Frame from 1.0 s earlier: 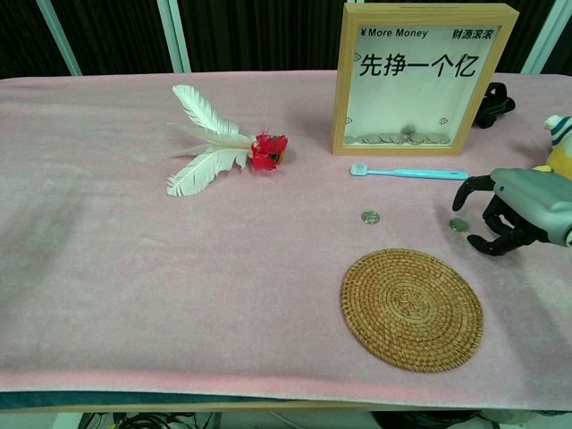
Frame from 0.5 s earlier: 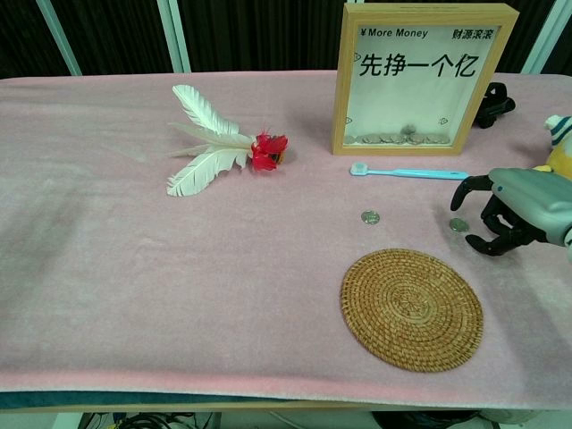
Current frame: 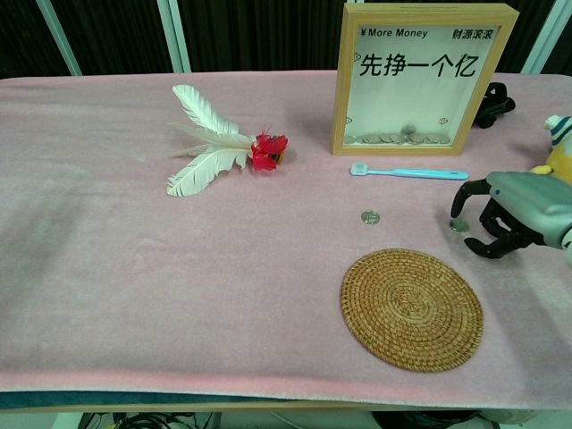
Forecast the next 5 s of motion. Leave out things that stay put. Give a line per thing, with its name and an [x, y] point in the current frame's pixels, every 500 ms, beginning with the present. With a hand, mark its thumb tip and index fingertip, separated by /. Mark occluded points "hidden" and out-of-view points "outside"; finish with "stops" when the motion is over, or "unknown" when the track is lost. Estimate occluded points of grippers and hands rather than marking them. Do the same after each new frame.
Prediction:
right robot hand: [466, 240]/[454, 215] [465, 242]/[453, 219] [466, 242]/[453, 223] [467, 242]/[455, 225] [466, 241]/[456, 225] [465, 241]/[457, 227] [463, 236]/[456, 228] [461, 235]/[455, 227] [458, 231]/[454, 223] [459, 227]/[458, 220] [458, 226]/[460, 220]

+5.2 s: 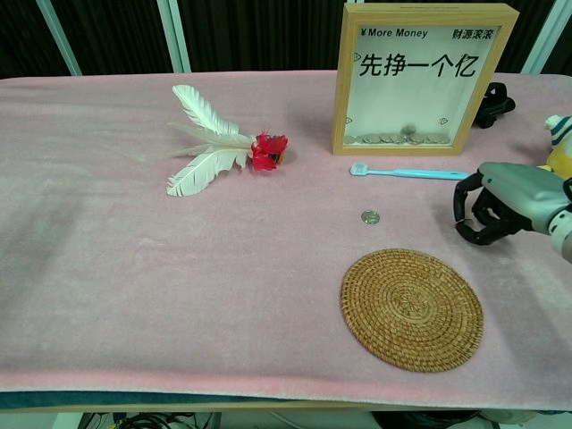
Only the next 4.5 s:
silver coin: [465, 223] [462, 186] [467, 38] hidden hidden hidden hidden hidden [409, 136] [409, 136]
right robot hand: [458, 226]/[460, 220] [454, 189]/[457, 183] [456, 42]/[459, 35] outside outside [416, 0]/[419, 0] [421, 2]/[424, 0] [424, 4]/[427, 0] outside outside

